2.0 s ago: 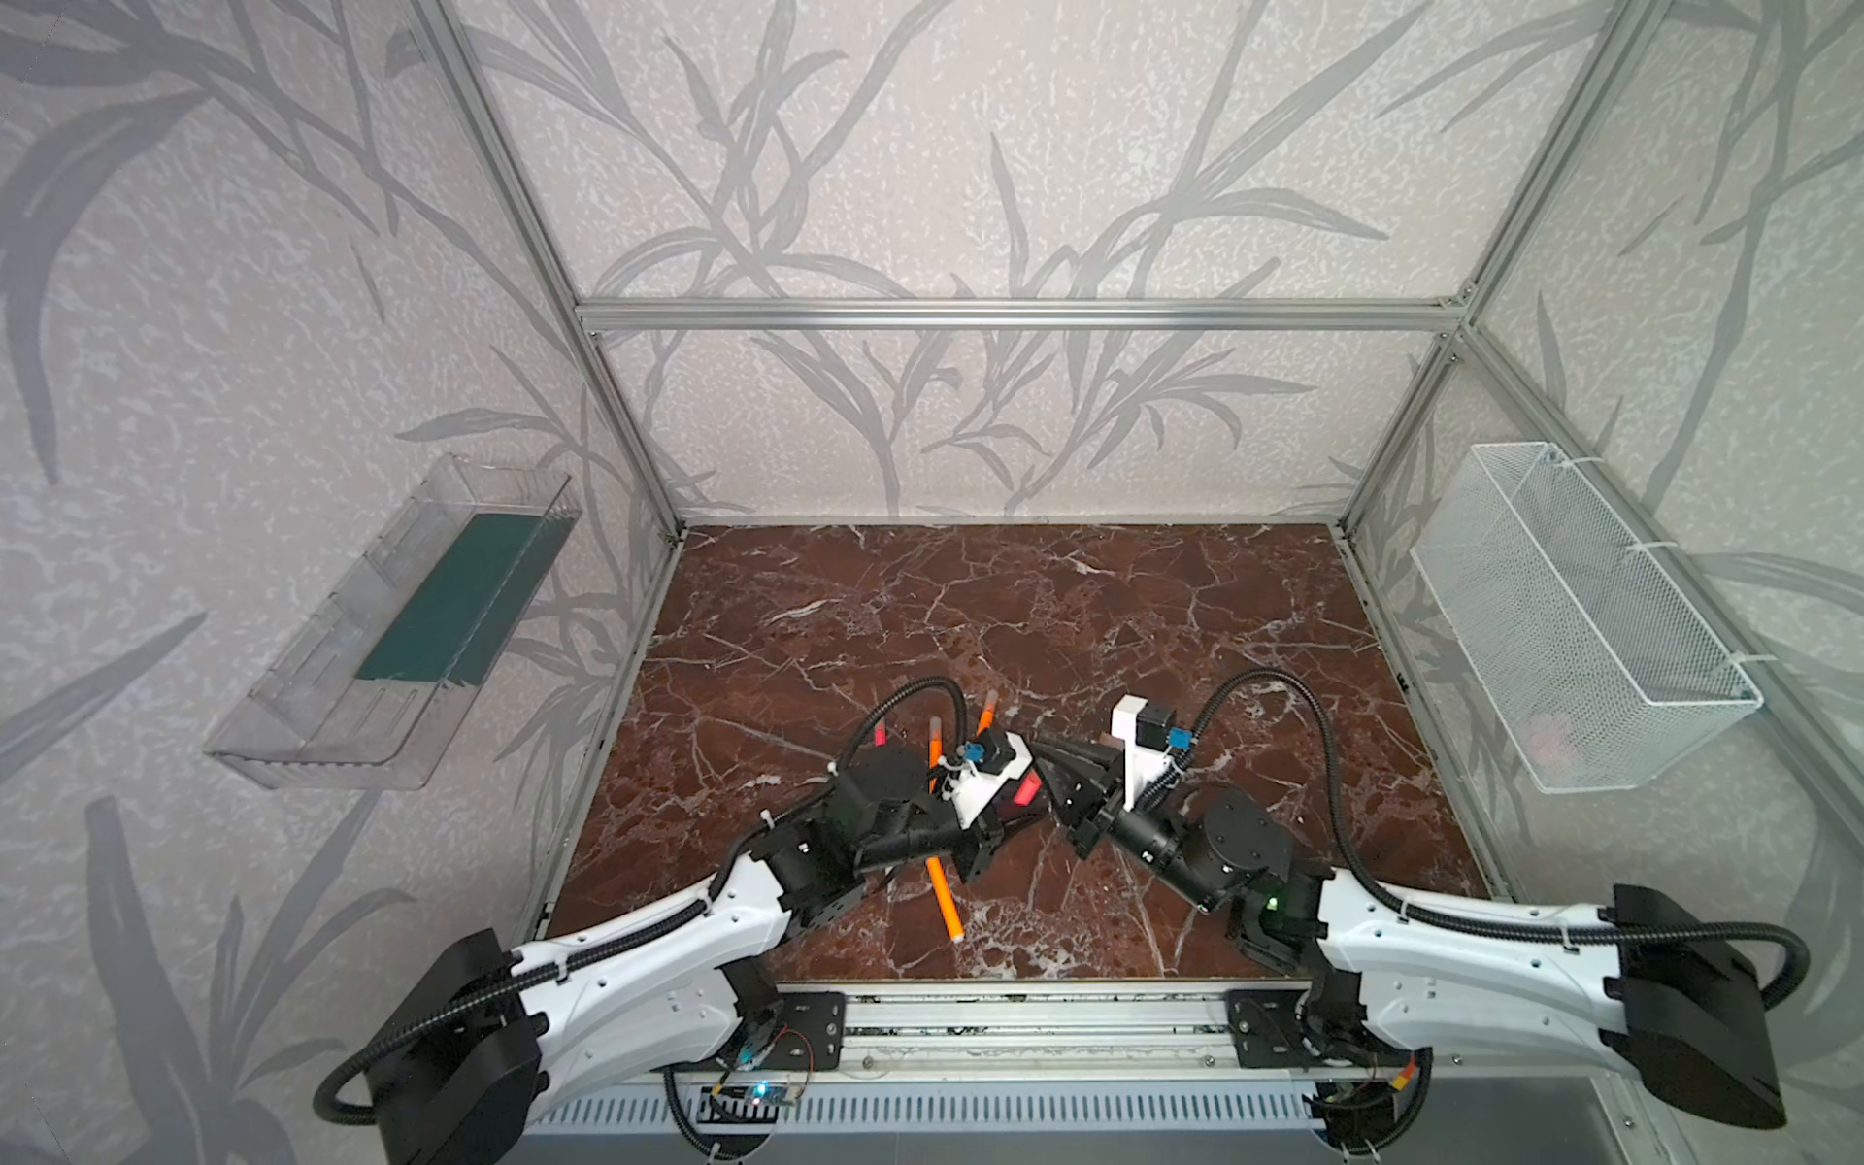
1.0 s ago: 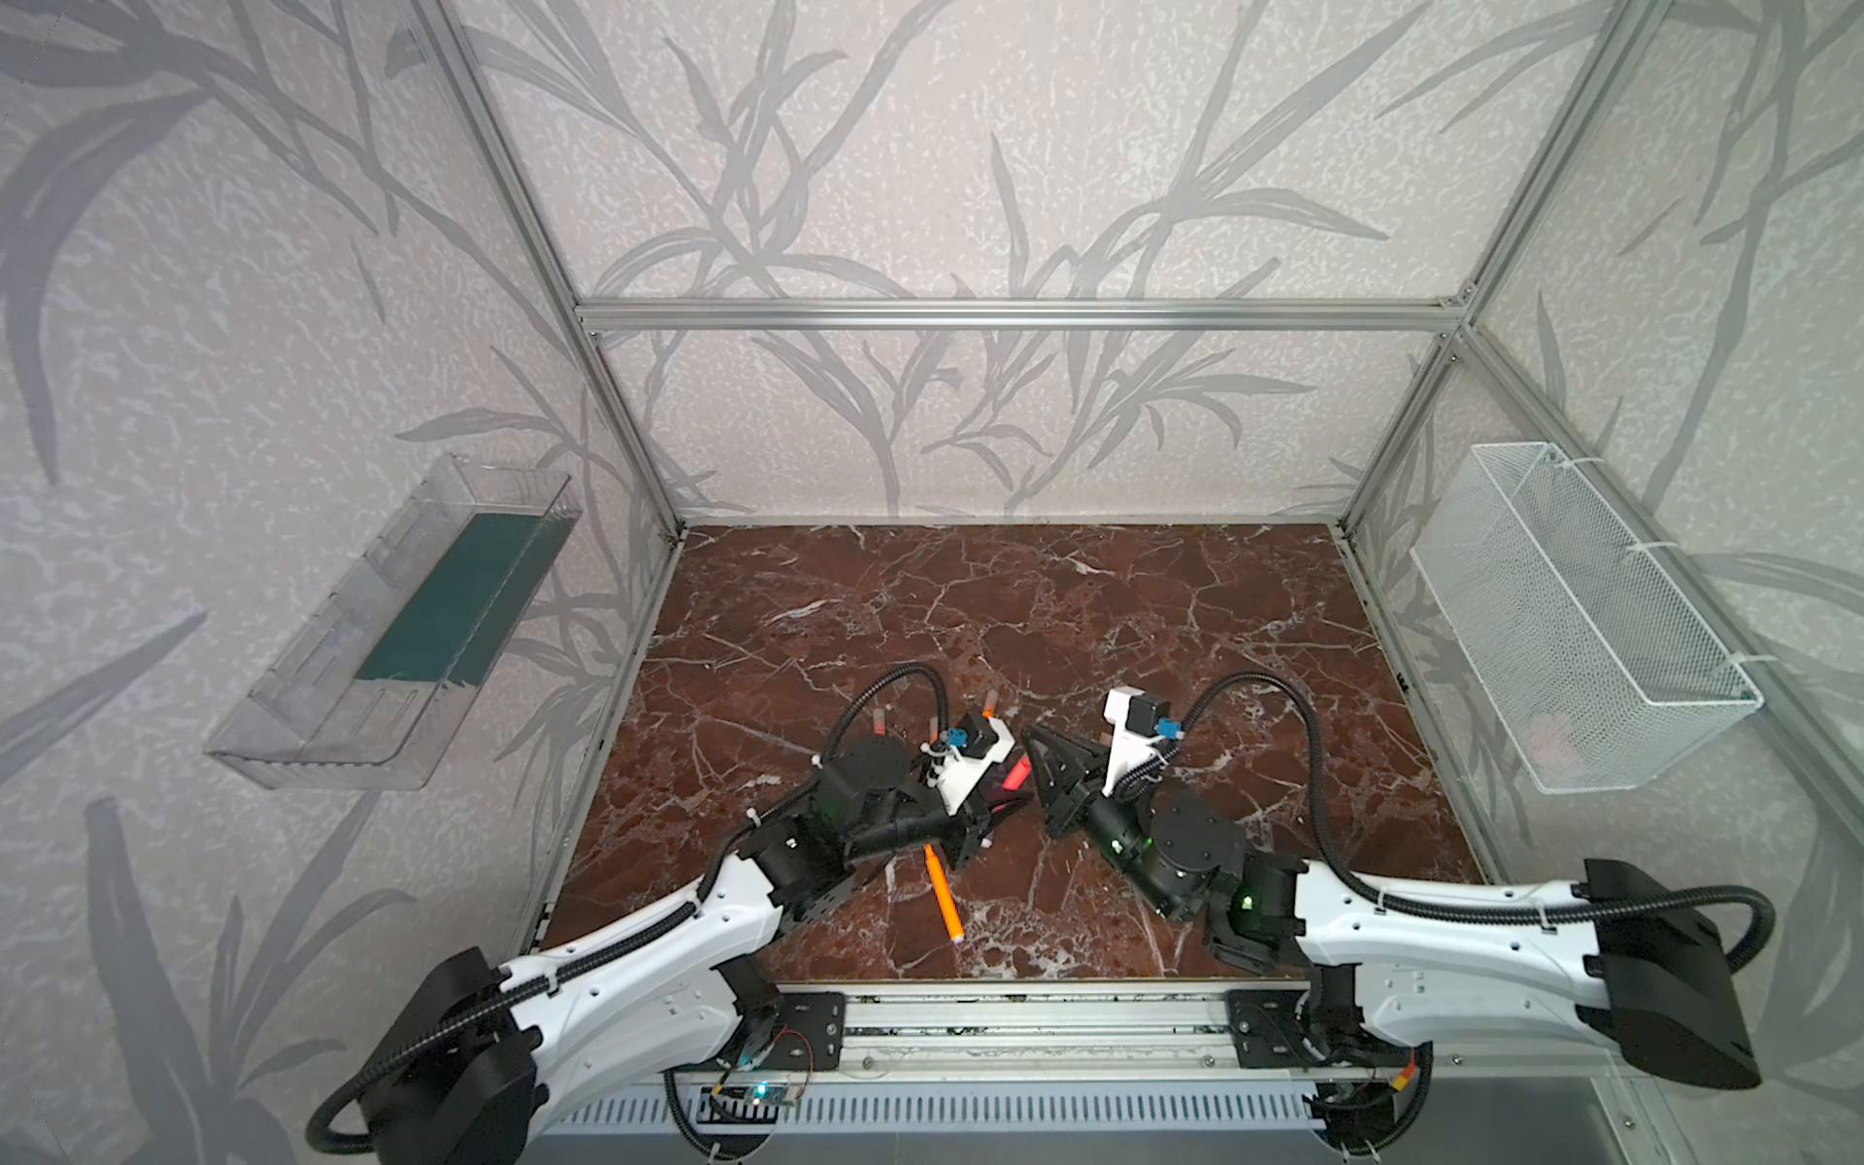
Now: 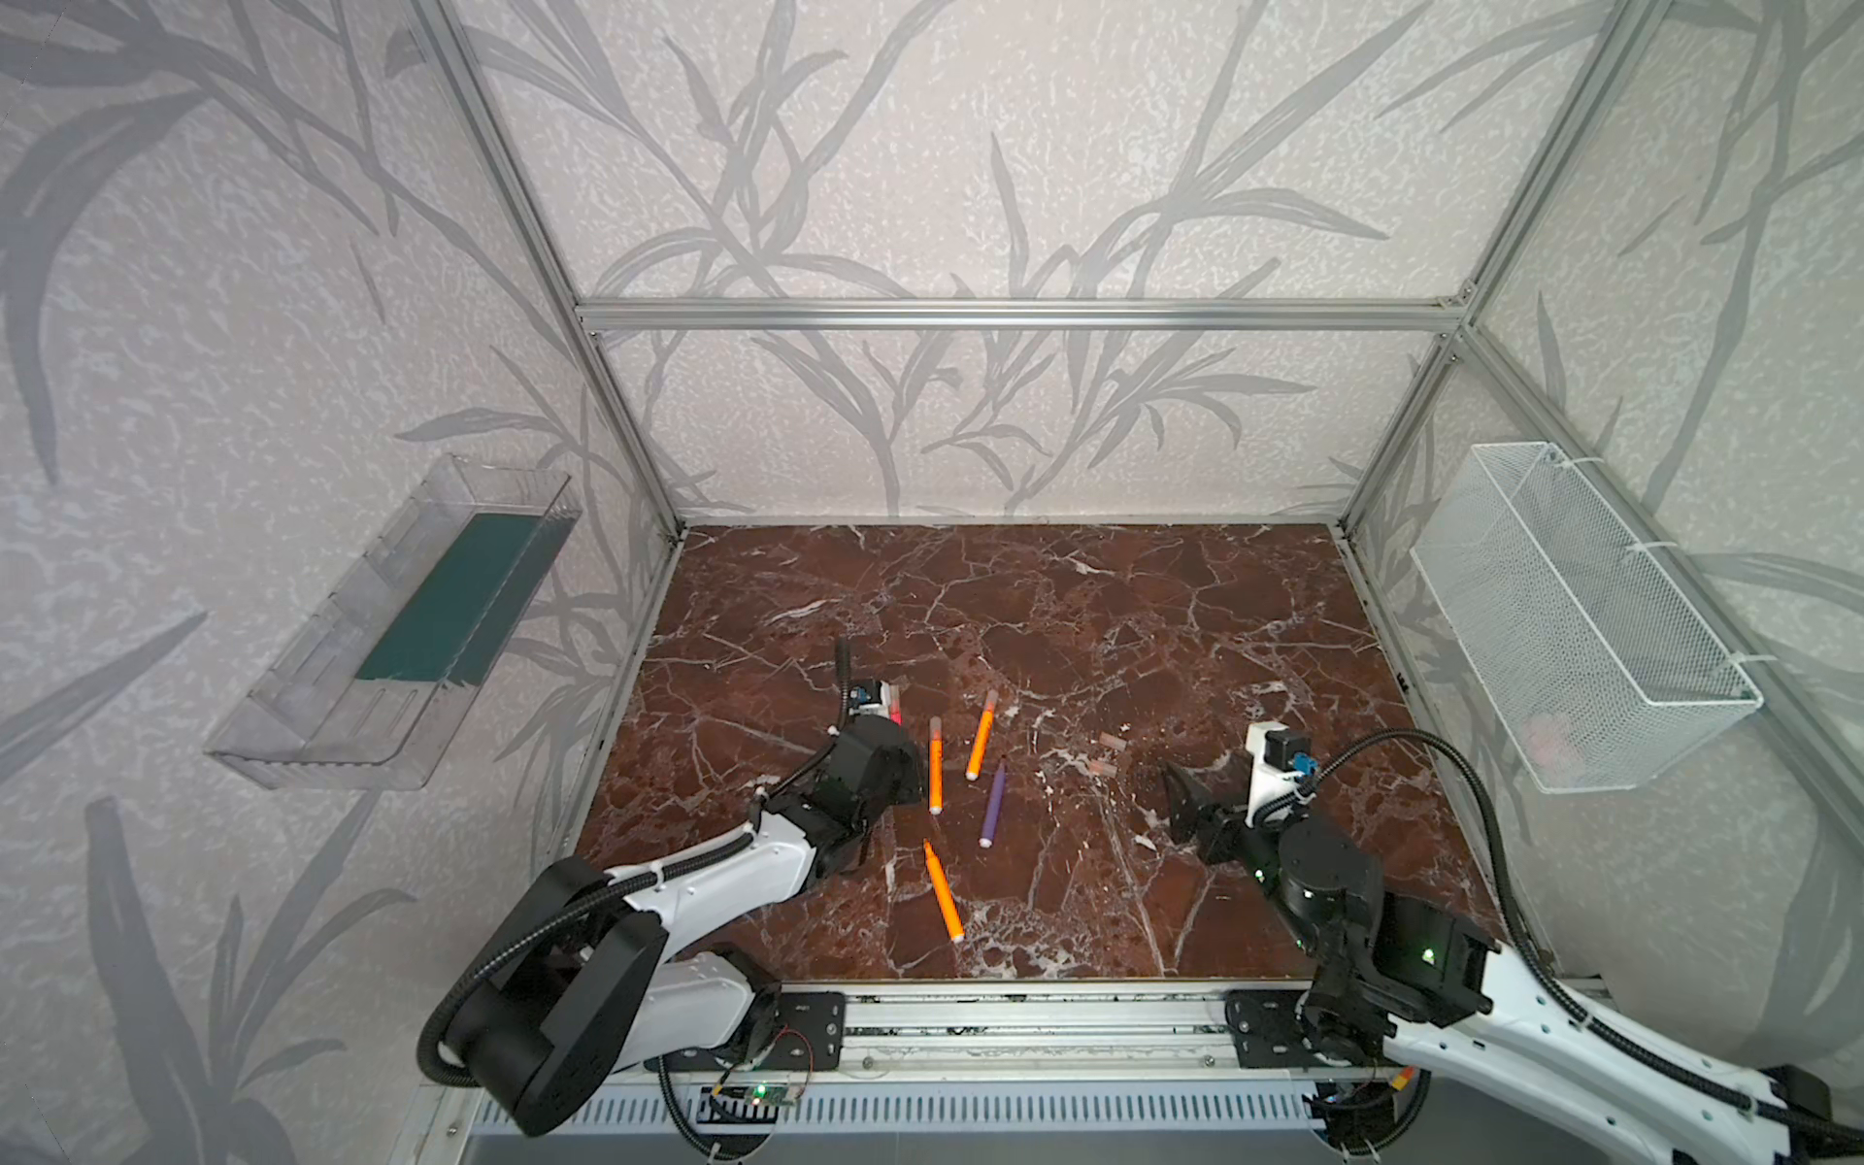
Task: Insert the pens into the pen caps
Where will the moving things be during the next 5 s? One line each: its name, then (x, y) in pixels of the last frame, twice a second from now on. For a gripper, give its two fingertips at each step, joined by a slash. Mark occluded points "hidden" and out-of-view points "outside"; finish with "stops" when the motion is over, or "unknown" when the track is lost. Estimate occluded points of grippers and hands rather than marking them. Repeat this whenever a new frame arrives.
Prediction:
pink pen: (894, 728) hidden (923, 754) stops
left gripper: (885, 743)/(906, 746) (898, 746)/(916, 752) (906, 752)/(930, 758) (932, 744)/(949, 755) (951, 739)/(960, 755) (953, 759)/(965, 775) (954, 790)/(972, 806) (955, 821)/(979, 836) (980, 806)/(1009, 817) stops
right gripper: (1165, 778)/(1177, 766) (1193, 774)/(1205, 762) (1192, 775)/(1204, 763) (1182, 775)/(1194, 763) (1161, 780)/(1173, 768) (1144, 785)/(1156, 774) (1134, 789)/(1146, 777) stops

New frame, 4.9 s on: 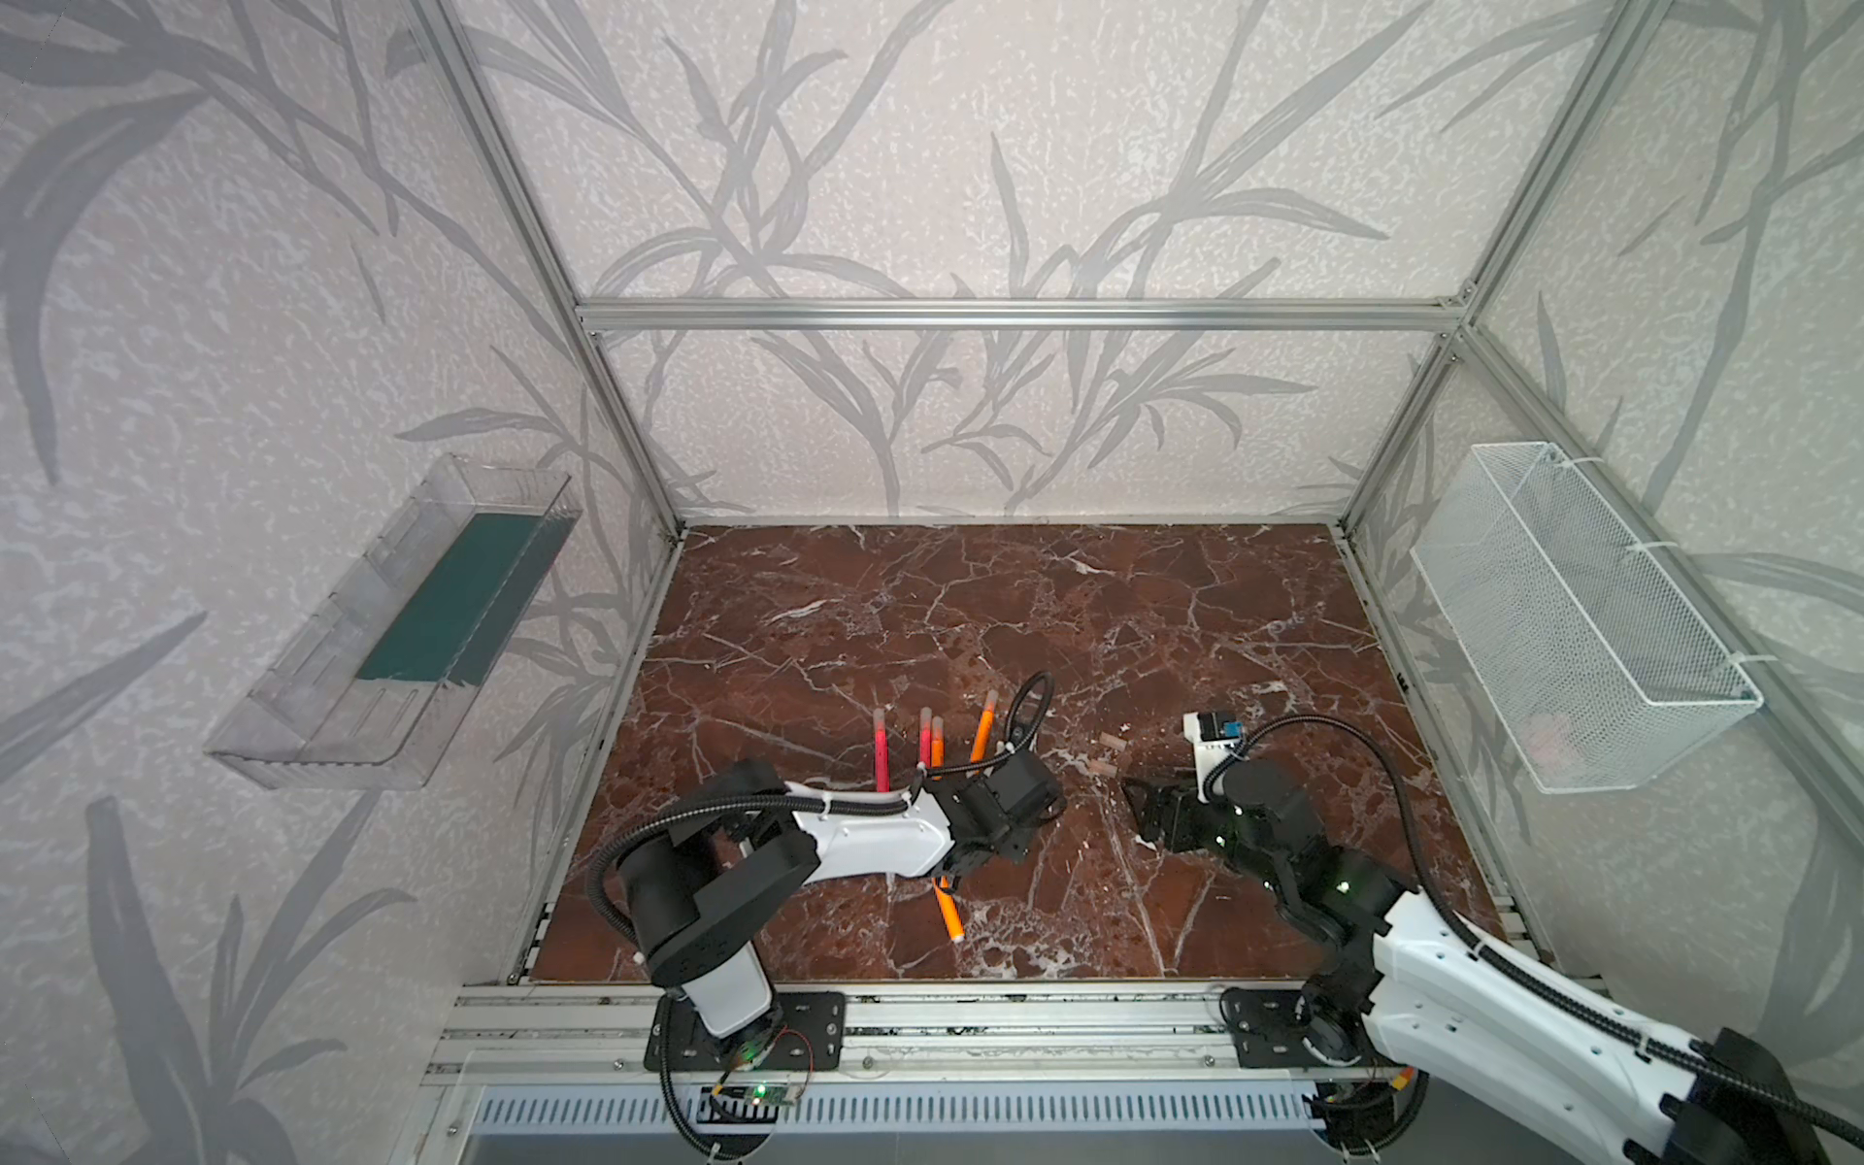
purple pen: hidden hidden hidden (1040, 751) (1052, 772) (1060, 781) (1060, 782) (1059, 783) (1058, 781) (1043, 766) (1006, 730)
left gripper: (993, 807)/(1016, 818) (1004, 807)/(1021, 818) (1028, 807)/(1046, 818) (1026, 774)/(1041, 786) (1039, 776)/(1053, 788) (1051, 778)/(1063, 792) (1051, 779)/(1063, 794) (1051, 781)/(1063, 795) (1051, 781)/(1063, 795) (1035, 770)/(1049, 784) (1000, 737)/(1019, 742)
right gripper: (1124, 792)/(1136, 781) (1122, 792)/(1133, 781) (1110, 792)/(1121, 783) (1081, 781)/(1093, 770) (1067, 766)/(1079, 755) (1063, 746)/(1075, 734) (1069, 744)/(1081, 733) (1067, 748)/(1079, 737) (1059, 753)/(1071, 742) (1057, 760)/(1069, 748) (1096, 796)/(1108, 787)

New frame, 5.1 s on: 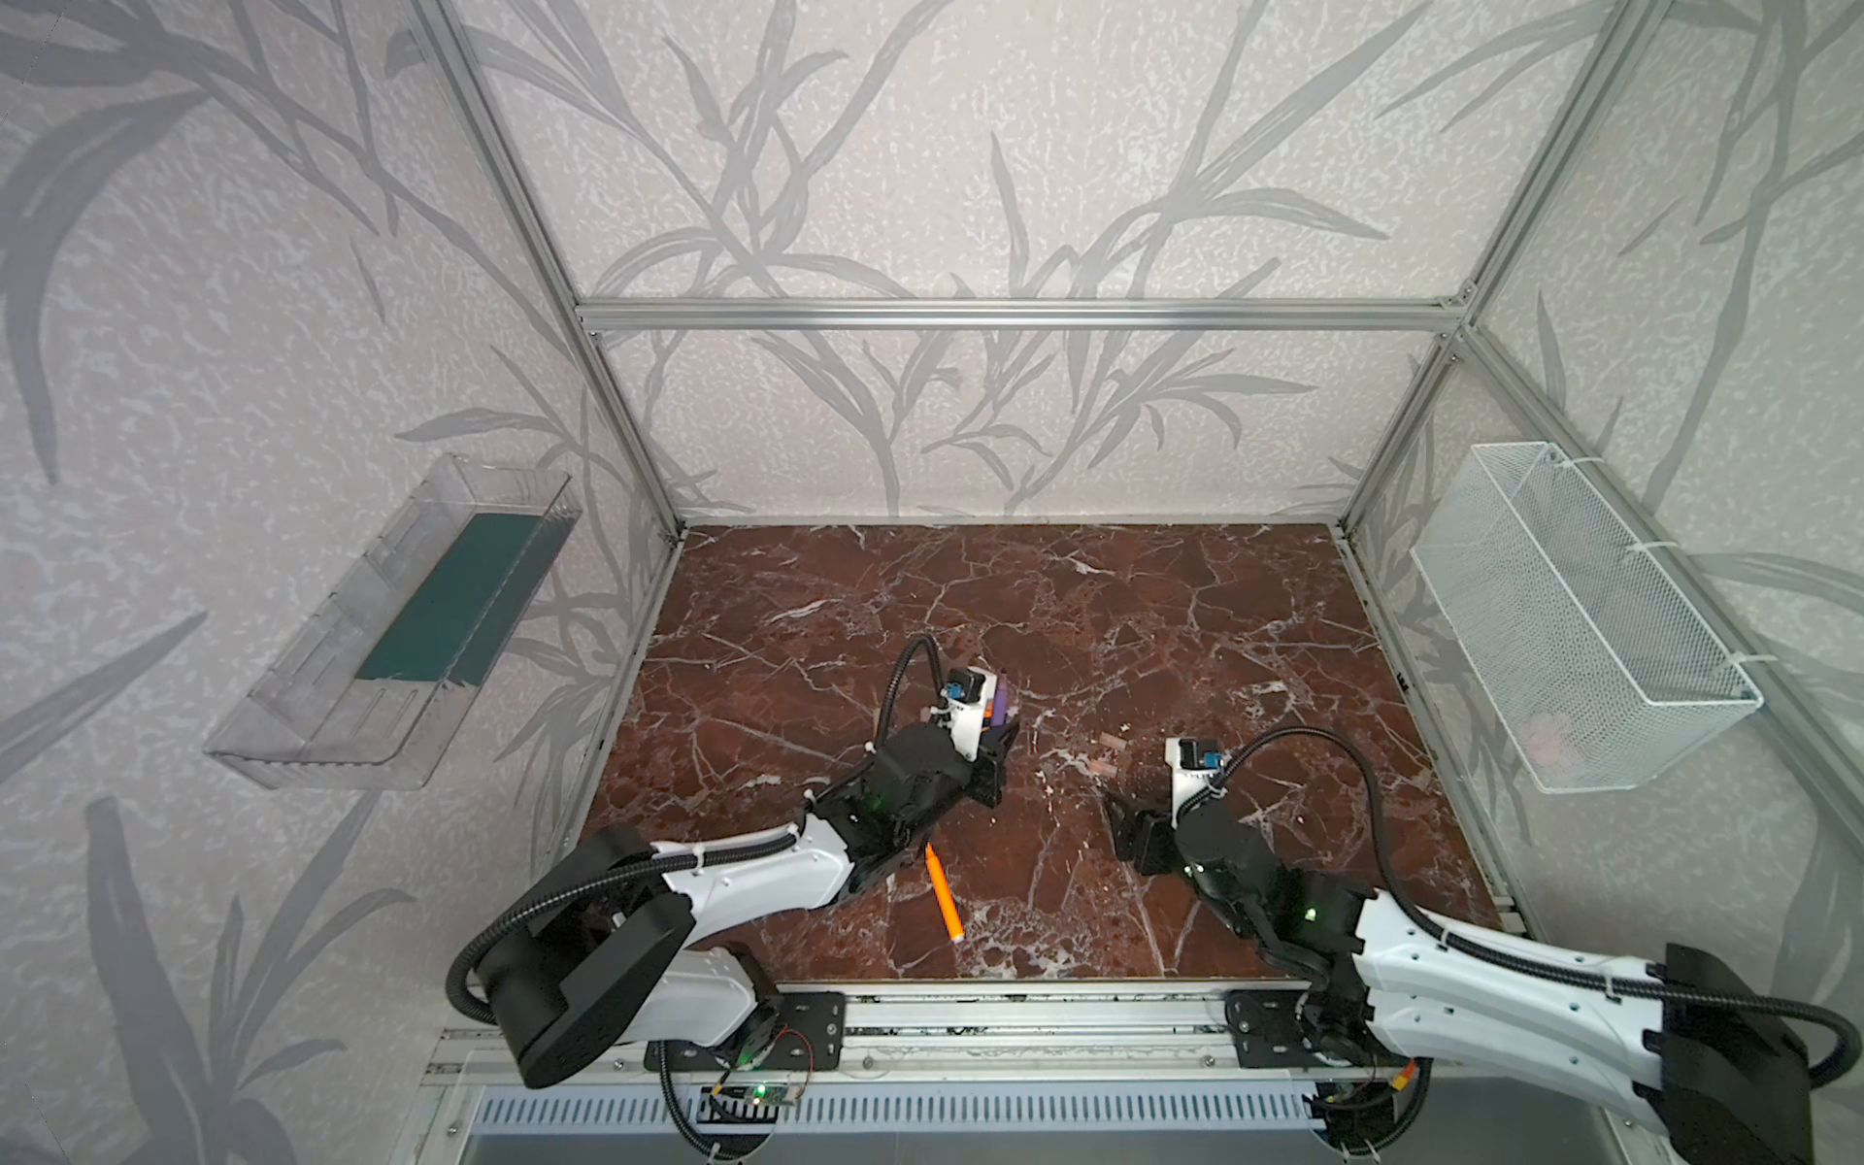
right gripper: (1104, 804)/(1115, 795) (1089, 804)/(1101, 792) (1063, 778)/(1078, 766) (1047, 764)/(1063, 754) (1032, 751)/(1048, 741) (1024, 746)/(1041, 738) (1028, 756)/(1046, 749) (1032, 765)/(1050, 759) (1035, 772)/(1051, 766) (1056, 761)/(1070, 753) (1094, 728)/(1106, 716)

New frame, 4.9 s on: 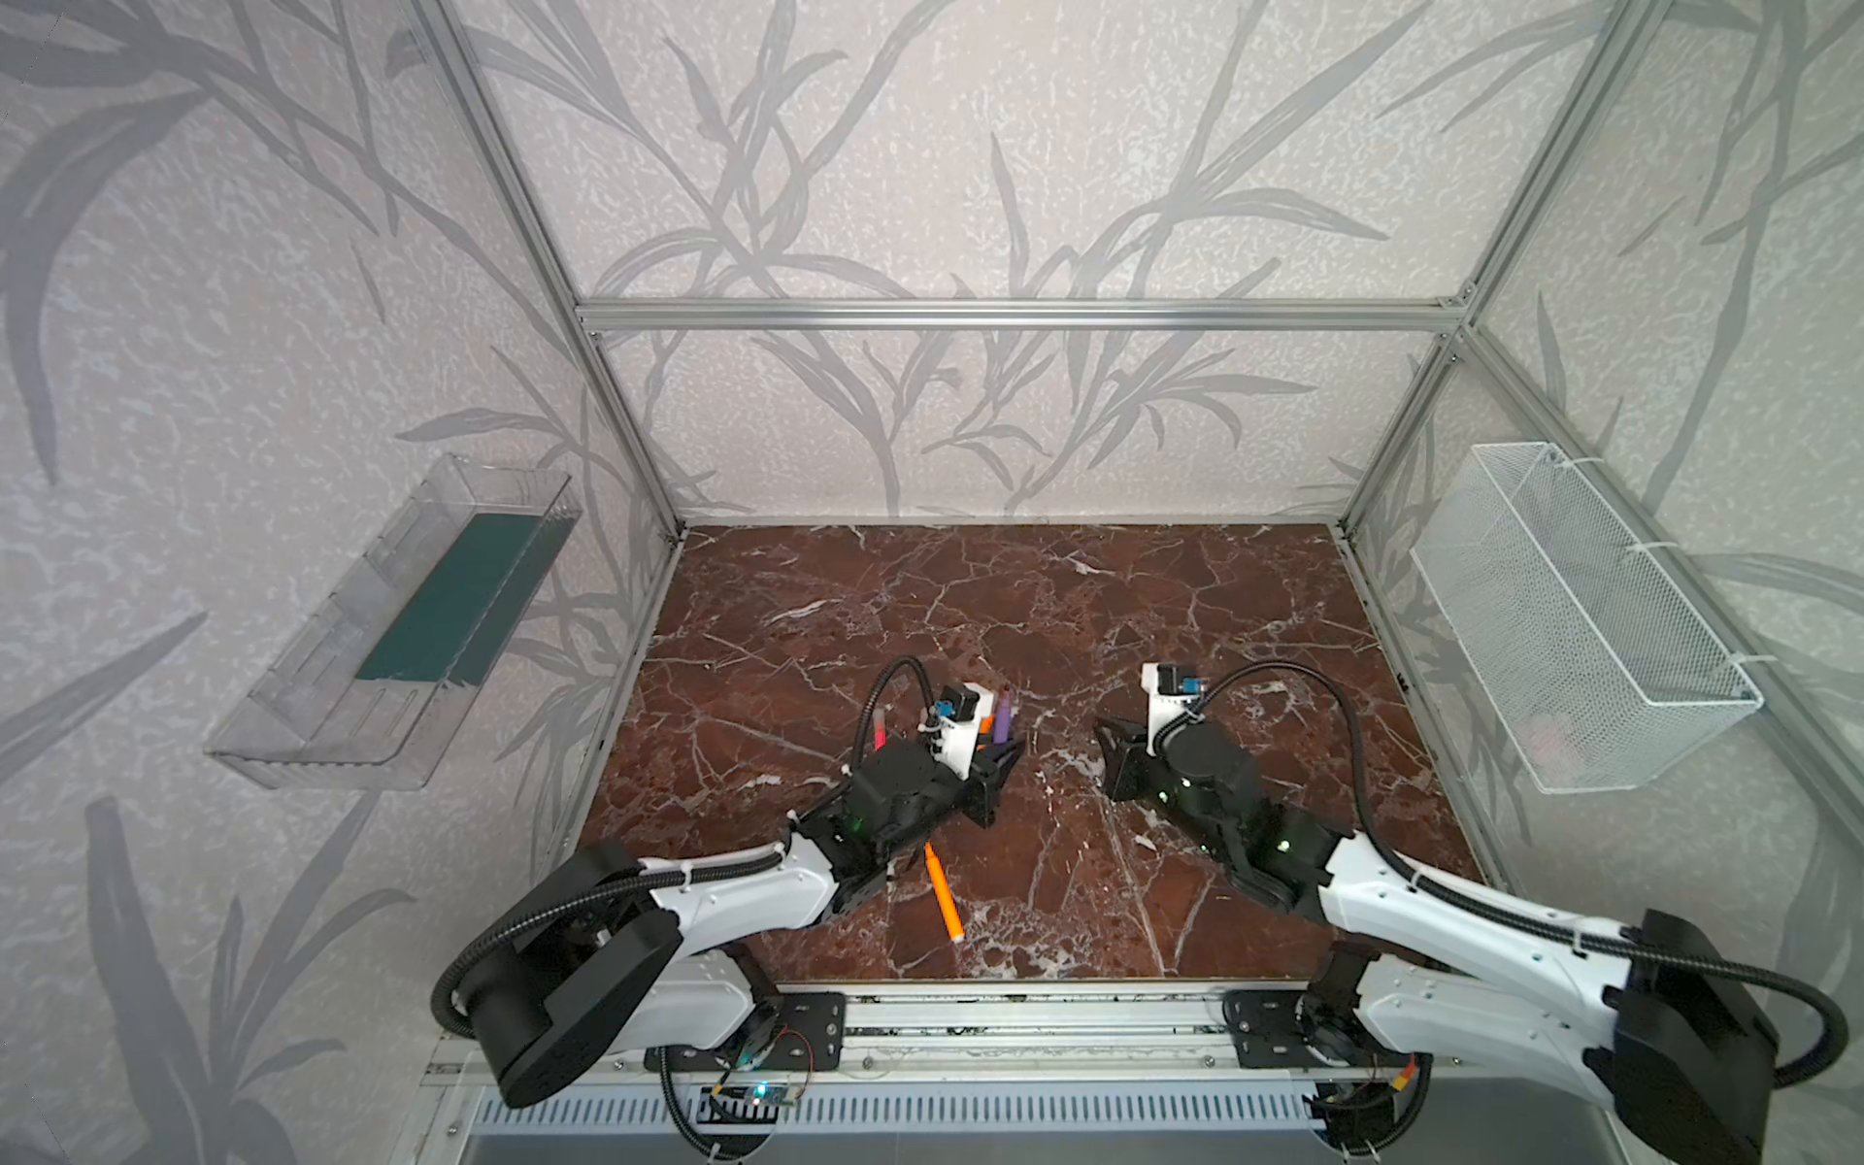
translucent pen cap: hidden (1095, 702) (1049, 692) (1036, 691) (1030, 692) (1025, 693) (1031, 710) (1028, 708) (1031, 707) (1028, 699) hidden
left gripper: (999, 746)/(1022, 746) (1016, 749)/(1037, 751) (1021, 751)/(1044, 751) (1022, 754)/(1046, 755) (1022, 757)/(1046, 759) (1022, 760)/(1046, 763) stops
right gripper: (1095, 734)/(1107, 722) (1089, 702)/(1101, 693) (1043, 692)/(1055, 683) (1030, 690)/(1041, 682) (1025, 690)/(1036, 682) (1019, 690)/(1031, 682) (1028, 708)/(1039, 699) (1022, 707)/(1034, 698) (1016, 740)/(1042, 730) (1054, 737)/(1072, 722) (1013, 708)/(1037, 696)

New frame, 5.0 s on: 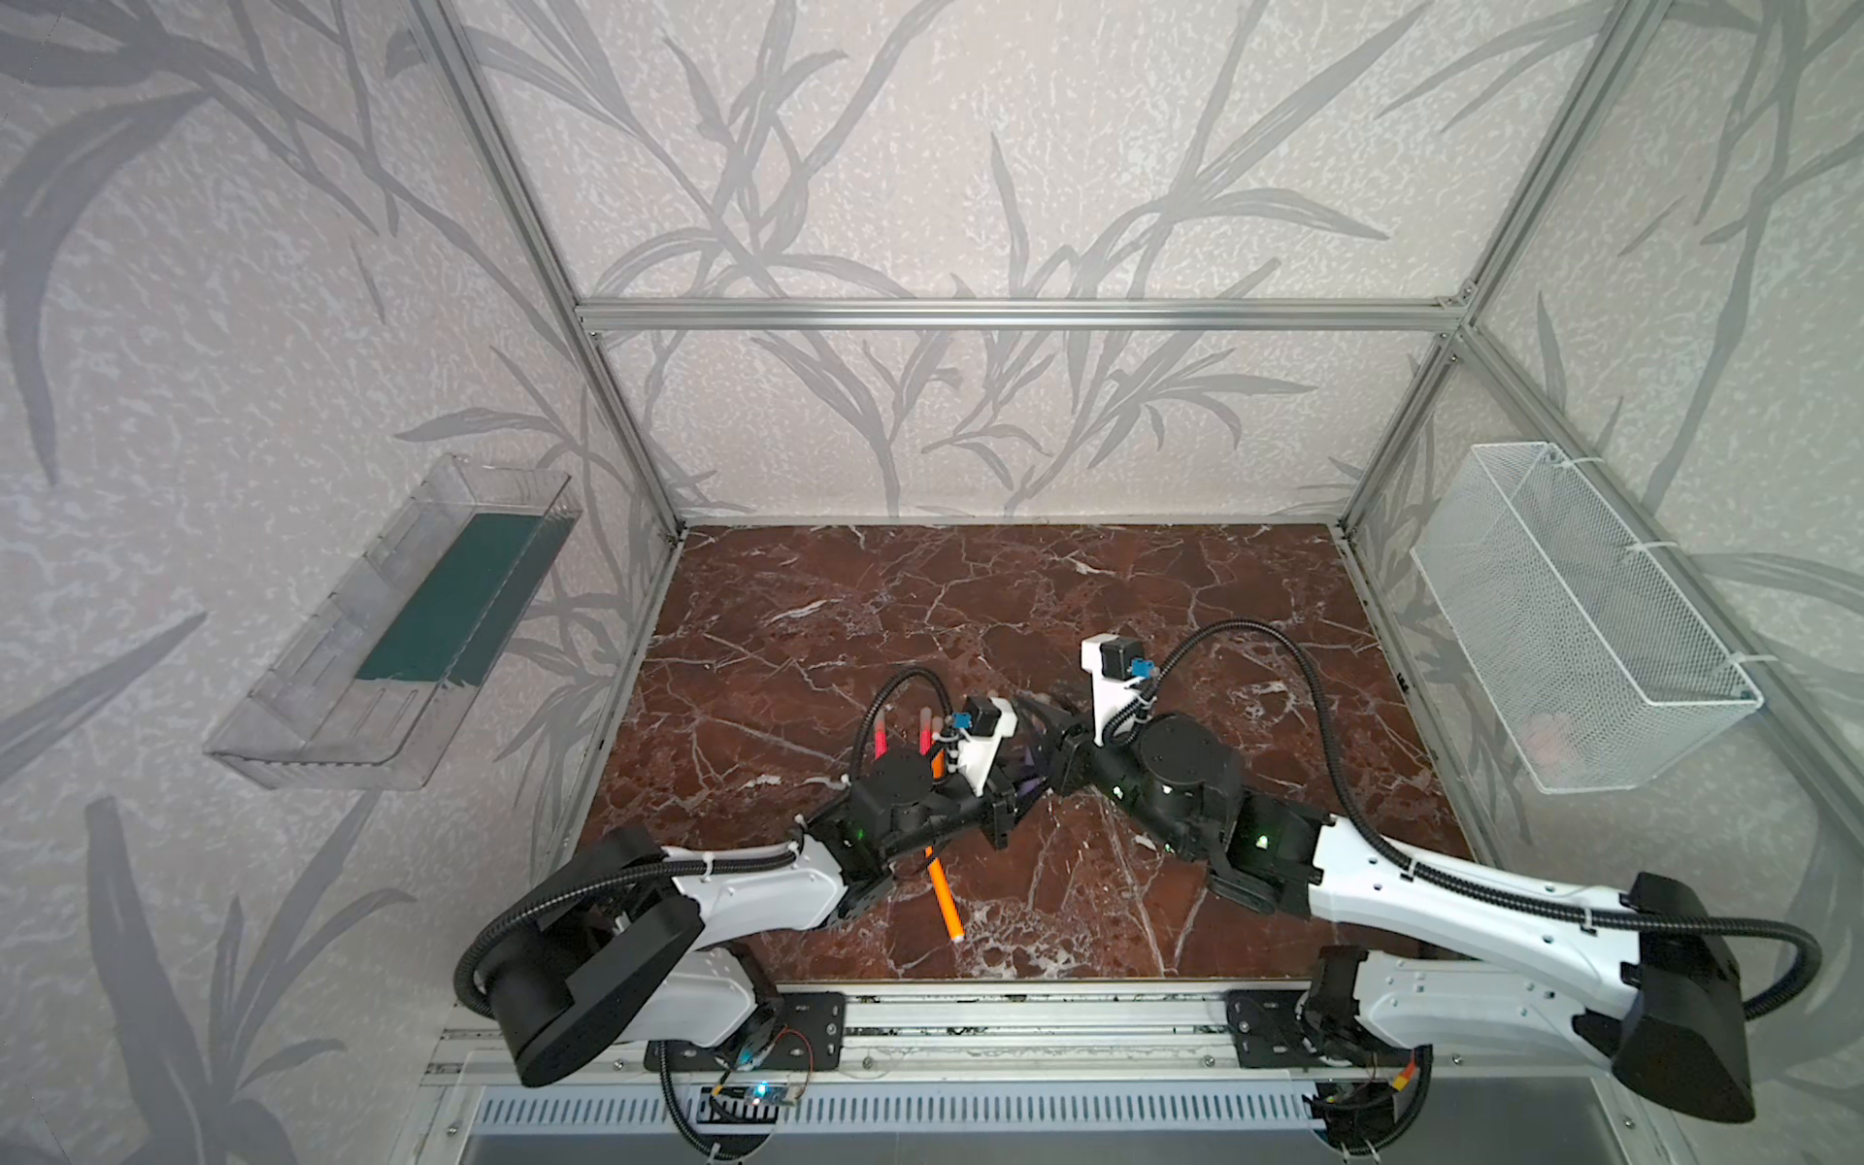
purple pen: (1028, 757) (1028, 757) (1028, 763) (1031, 774) (1030, 779) (1024, 783) (1016, 795) (1003, 787) (987, 740) (973, 737) hidden
left gripper: (1028, 769)/(1048, 775) (1028, 769)/(1048, 775) (1028, 775)/(1048, 781) (1028, 785)/(1048, 793) (1027, 787)/(1047, 795) (1022, 788)/(1041, 799) (1016, 798)/(1031, 813) (1001, 791)/(1019, 802) (987, 751)/(1011, 754) (967, 754)/(987, 757) (961, 757)/(982, 763)
right gripper: (1013, 708)/(1037, 696) (1019, 705)/(1040, 693) (1019, 708)/(1037, 699) (1016, 719)/(1034, 707) (1019, 725)/(1035, 714) (1020, 731)/(1036, 719) (1016, 743)/(1034, 731) (1015, 781)/(1034, 770) (1019, 818)/(1046, 810) (1136, 754)/(1150, 746) (1212, 763)/(1226, 746)

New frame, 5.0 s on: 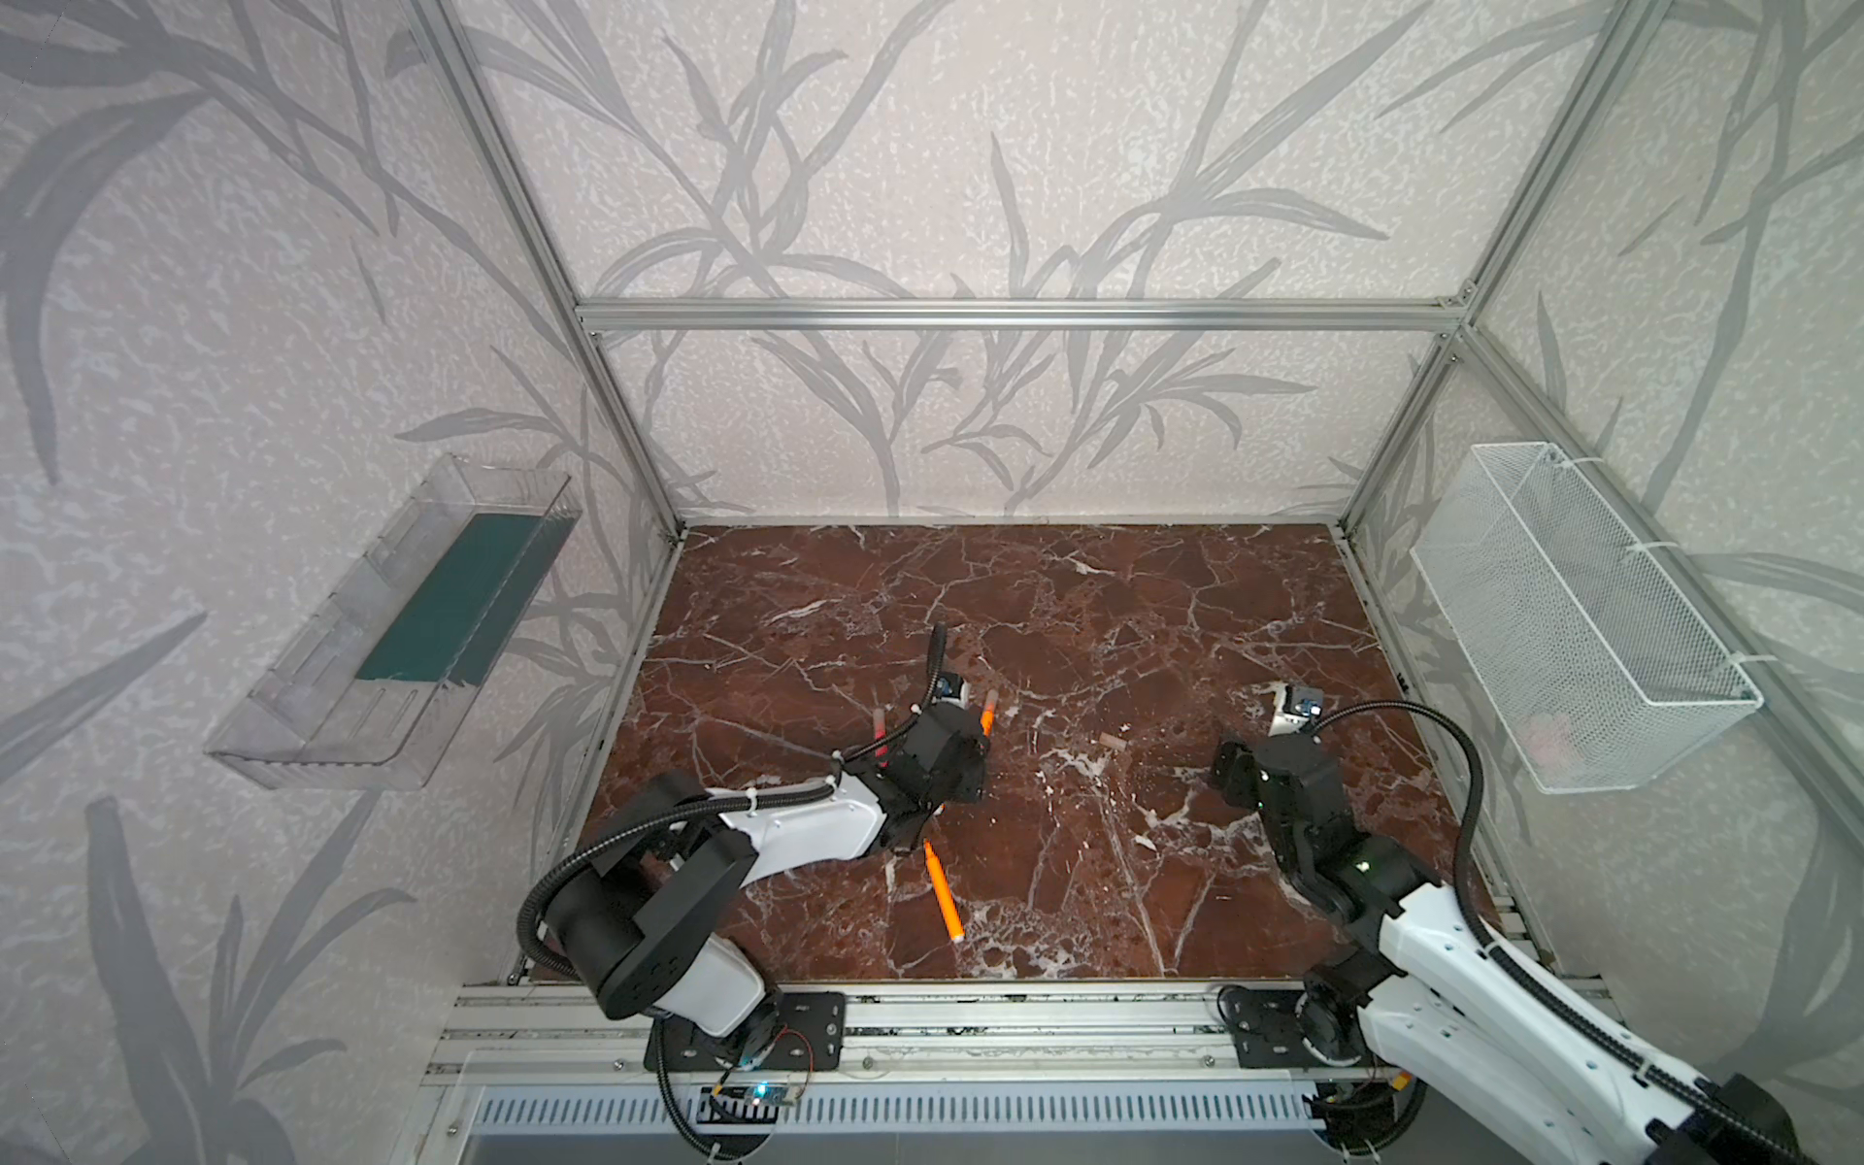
orange pen: (944, 891) (944, 891) (944, 891) (944, 891) (944, 891) (944, 891) (944, 891) (947, 891) (947, 891) (1001, 852) (1070, 802)
left gripper: (961, 757)/(982, 763) (958, 757)/(980, 764) (956, 754)/(983, 763) (945, 753)/(974, 762) (937, 807)/(966, 812) (929, 861)/(958, 862) (929, 891)/(961, 885) (938, 894)/(964, 888) (944, 894)/(964, 888) (994, 857)/(1013, 858) (1056, 810)/(1074, 820)
right gripper: (1212, 763)/(1226, 746) (1203, 751)/(1217, 734) (1202, 753)/(1216, 736) (1195, 758)/(1210, 744) (1188, 763)/(1202, 749) (1180, 767)/(1194, 755) (1177, 772)/(1191, 760) (1177, 772)/(1191, 760) (1177, 772)/(1191, 760) (1138, 772)/(1153, 761) (1090, 772)/(1105, 763)

